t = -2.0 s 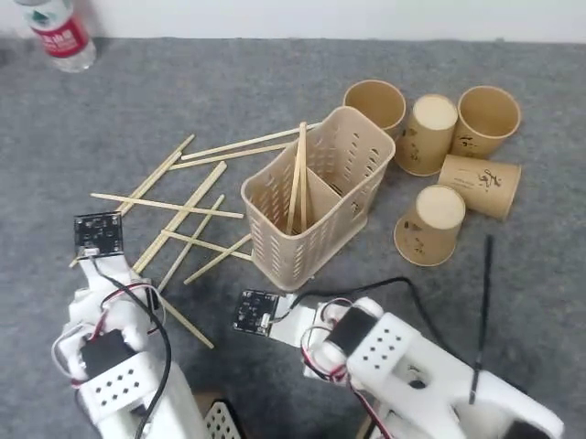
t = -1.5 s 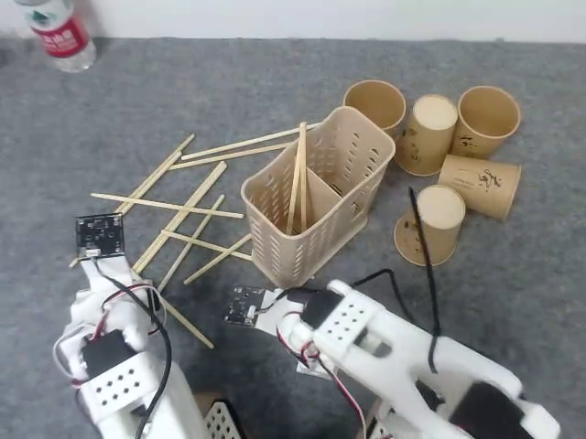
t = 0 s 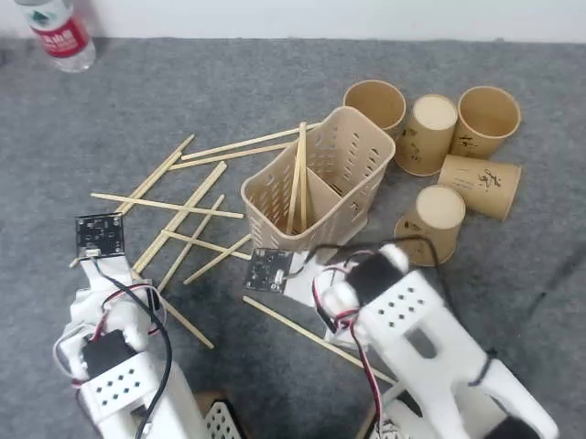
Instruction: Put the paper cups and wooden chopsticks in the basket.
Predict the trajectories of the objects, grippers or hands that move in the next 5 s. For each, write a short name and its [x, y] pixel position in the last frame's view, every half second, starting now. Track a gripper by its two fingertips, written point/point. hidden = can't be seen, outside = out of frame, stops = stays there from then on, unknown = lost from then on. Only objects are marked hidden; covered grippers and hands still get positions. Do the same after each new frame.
wooden chopstick: [320, 340] [320, 340] hidden [320, 340] [317, 336] [306, 321] [291, 249] [287, 156] [292, 98] [312, 187] [316, 205]
right gripper: [337, 320]/[350, 287] [326, 321]/[339, 289] [316, 339]/[329, 309] [310, 341]/[321, 316] [308, 334]/[312, 325] [298, 320]/[301, 315] [286, 250]/[290, 244] [284, 170]/[291, 166] [298, 113]/[312, 106] [364, 141]/[408, 118] [405, 146]/[450, 122]

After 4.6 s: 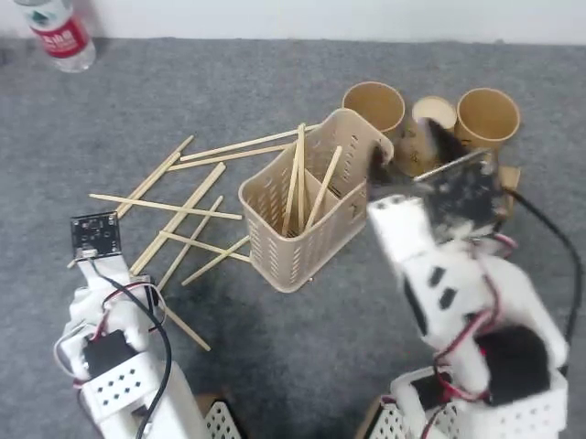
wooden chopstick: [316, 205] [316, 205] [316, 205] [316, 205] [316, 205] [316, 205] [316, 205] [316, 205] [316, 205] [304, 199] [298, 196]
brown paper cup: [483, 124] [483, 127] [482, 130] [482, 133] [482, 133] [482, 133] [496, 118] [530, 67] [418, 106] [374, 134] [350, 155]
right gripper: [377, 146]/[428, 120] [412, 146]/[456, 122] [446, 145]/[484, 124] [481, 145]/[513, 126] [484, 142]/[507, 128] [487, 139]/[500, 131] [500, 126]/[506, 122] [521, 91]/[527, 86] [423, 133]/[428, 128] [381, 158]/[386, 152] [365, 172]/[377, 149]

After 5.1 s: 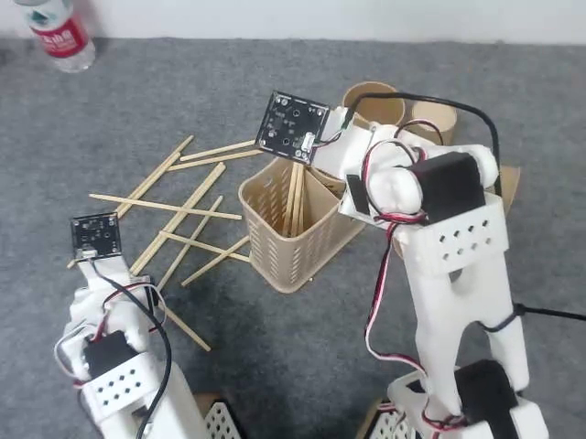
brown paper cup: [346, 159] [344, 158] [343, 158] [343, 158] [343, 158] [343, 158] [343, 158] [343, 158] [343, 158] [343, 158] [354, 169]
brown paper cup: [480, 188] [480, 188] [476, 180] [470, 166] [488, 143] [524, 114] [419, 106] [399, 123] [353, 139] [345, 149] [355, 163]
brown paper cup: [425, 137] [425, 137] [423, 133] [420, 126] [419, 123] [419, 123] hidden hidden [419, 123] stops
right gripper: [363, 175]/[376, 147] [453, 188]/[478, 157] [484, 192]/[509, 156] [474, 189]/[493, 148] [487, 171]/[507, 126] [516, 145]/[539, 94] [427, 159]/[449, 123] [405, 160]/[423, 119] [389, 174]/[417, 119] [386, 163]/[419, 116] [366, 180]/[401, 144]

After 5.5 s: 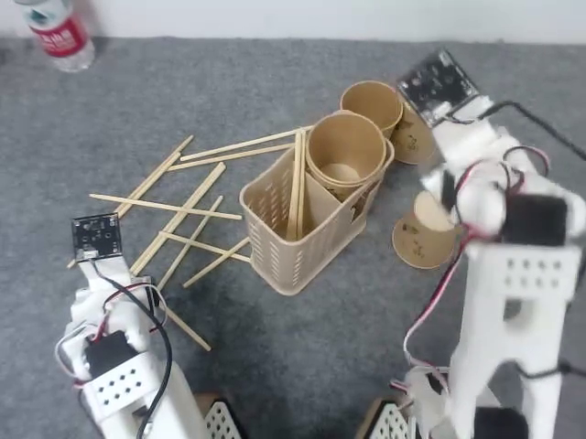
brown paper cup: [428, 229] [428, 229] [477, 240] [488, 265] [491, 271] [492, 277] [491, 280] [476, 210] [429, 135] [358, 105] [350, 133]
right gripper: [439, 193]/[472, 155] [441, 228]/[474, 199] [513, 266]/[540, 238] [479, 253]/[514, 226] [453, 250]/[488, 226] [473, 264]/[505, 248] [495, 265]/[502, 261] [508, 205]/[515, 202] [470, 132]/[479, 129] [398, 103]/[408, 100] [387, 120]/[404, 117]

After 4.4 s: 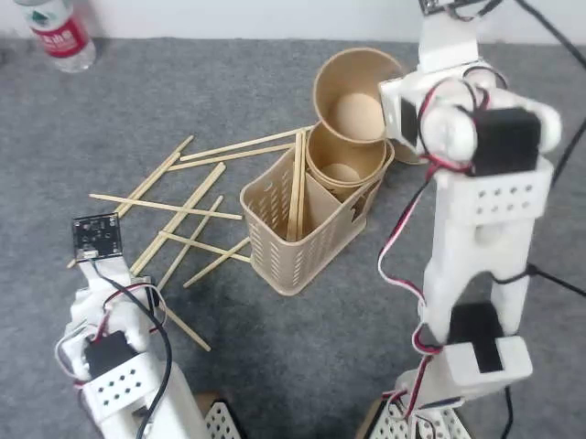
brown paper cup: [360, 98] [352, 125] [345, 148] stops
brown paper cup: hidden hidden [371, 117] [371, 117] [371, 117] [371, 117] [371, 117] [368, 117] [366, 126] [389, 137] [421, 133]
brown paper cup: [419, 123] hidden hidden [419, 123] [419, 123] [419, 123] [419, 123] [419, 123] hidden hidden [456, 130]
right gripper: [401, 99]/[409, 96] [390, 116]/[405, 113] [378, 134]/[401, 129] [396, 108]/[431, 101] [433, 120]/[466, 103] [436, 121]/[468, 105] [388, 127]/[416, 109] [380, 127]/[406, 110] [386, 125]/[399, 116] [413, 126]/[420, 121] [450, 118]/[457, 114]

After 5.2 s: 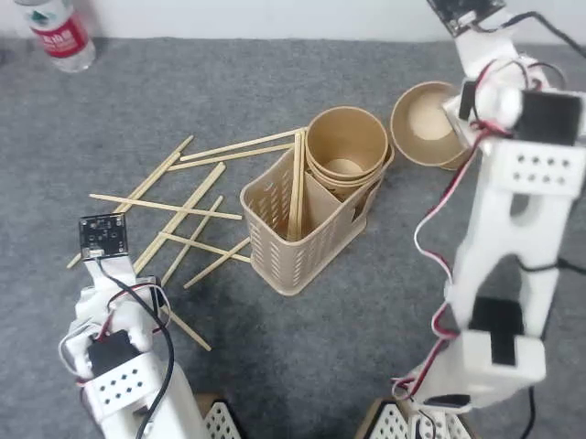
wooden chopstick: [297, 198] [297, 198] [296, 196] [296, 196] [297, 198] [297, 198] [297, 198] [297, 198] [297, 198] [291, 193] [285, 189]
brown paper cup: [344, 161] [344, 161] [344, 161] hidden [344, 161] [344, 161] [344, 161] [344, 161] [344, 161] [336, 157] [328, 153]
brown paper cup: [346, 153] [346, 153] [345, 152] [344, 152] [346, 153] [346, 153] [346, 153] [346, 153] [346, 153] [337, 149] [328, 145]
brown paper cup: [346, 146] [346, 146] [345, 145] [344, 145] [346, 146] [346, 146] [346, 146] [346, 146] [346, 147] [337, 143] [328, 139]
brown paper cup: [432, 124] [402, 137] [354, 175] [337, 188] [360, 169] [368, 143] [360, 133] [348, 139] [346, 143] [337, 138] [328, 133]
beige plastic basket: [315, 203] [315, 203] [314, 202] [314, 202] [315, 203] [315, 203] [315, 203] [315, 203] [315, 203] [309, 200] [303, 198]
right gripper: [463, 110]/[471, 106] [442, 155]/[451, 150] [391, 176]/[400, 170] [374, 179]/[383, 173] [399, 156]/[408, 150] [408, 131]/[418, 125] [398, 119]/[407, 114] [390, 129]/[410, 123] [403, 123]/[434, 117] [397, 129]/[431, 122] [393, 143]/[430, 137]

